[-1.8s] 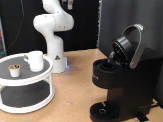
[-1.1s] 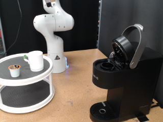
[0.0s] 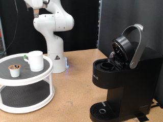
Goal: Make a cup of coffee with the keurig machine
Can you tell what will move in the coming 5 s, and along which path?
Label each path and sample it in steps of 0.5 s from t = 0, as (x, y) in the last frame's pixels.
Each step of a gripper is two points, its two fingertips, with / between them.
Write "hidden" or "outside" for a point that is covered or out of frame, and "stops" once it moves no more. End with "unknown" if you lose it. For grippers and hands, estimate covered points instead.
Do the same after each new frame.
robot gripper: (36, 17)/(29, 11) (25, 21)/(19, 14) (18, 23)/(14, 17) (14, 28)/(11, 21) (13, 33)/(10, 26) (15, 38)/(12, 30) (16, 43)/(13, 34) (17, 52)/(13, 43) (16, 62)/(13, 52) (16, 70)/(14, 60) (18, 73)/(15, 63)

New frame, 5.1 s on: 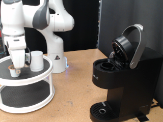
robot gripper: (18, 73)/(15, 64) (19, 74)/(15, 64) (19, 74)/(15, 64) (17, 67)/(13, 59) (11, 61)/(9, 54) (11, 58)/(8, 51) (13, 57)/(9, 51) (17, 61)/(12, 54) (21, 68)/(15, 60) (20, 71)/(15, 63) (19, 73)/(14, 65)

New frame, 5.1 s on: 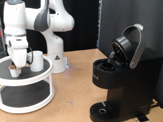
white coffee pod with orange rim: (15, 71) (15, 71) (15, 68) (14, 54) (17, 49) (35, 48) (46, 47) (64, 47) (76, 45) (90, 43) (104, 44)
robot gripper: (19, 73)/(13, 65) (18, 72)/(15, 67) (18, 70)/(15, 65) (17, 54)/(14, 51) (19, 49)/(16, 46) (37, 48)/(35, 44) (48, 47)/(46, 44) (65, 47)/(63, 44) (78, 44)/(75, 42) (93, 43)/(89, 40) (108, 43)/(103, 40)

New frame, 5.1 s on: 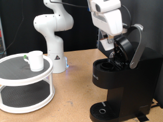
white coffee pod with orange rim: (107, 44) (107, 47) (105, 46) (106, 48) (107, 50) (107, 55) (107, 55) (105, 55) (105, 56) (105, 61) (105, 62)
robot gripper: (111, 43)/(106, 40) (112, 46)/(106, 42) (108, 46)/(104, 41) (110, 47)/(105, 43) (111, 50)/(106, 46) (111, 55)/(106, 50) (111, 55)/(106, 51) (110, 55)/(104, 50) (110, 57)/(104, 52) (109, 62)/(103, 56) (110, 63)/(104, 58)

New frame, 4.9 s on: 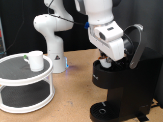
white coffee pod with orange rim: (105, 62) (106, 63) (107, 65) stops
robot gripper: (110, 63)/(103, 57) (111, 65)/(104, 59) (114, 69)/(103, 59) (116, 66)/(104, 56) (114, 57)/(104, 48) (111, 48)/(101, 40) (106, 32)/(96, 26) (110, 31)/(100, 25) (129, 27)/(115, 22) (136, 24)/(126, 21) (144, 22)/(138, 21)

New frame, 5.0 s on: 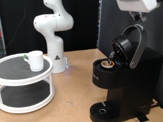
black coffee machine lid with silver handle: (129, 46) (129, 46) (129, 46) (127, 46) (121, 48) (118, 51) (117, 53) (116, 56) (114, 58) (114, 61) (113, 62)
robot gripper: (144, 22)/(138, 21) (144, 25)/(139, 24) (145, 28)/(141, 26) (140, 28)/(137, 26) (128, 30)/(124, 28) (119, 35)/(115, 33) (113, 38)/(110, 36) (107, 42)/(104, 41) (101, 47)/(98, 45) (98, 53)/(96, 52) (98, 58)/(95, 56)

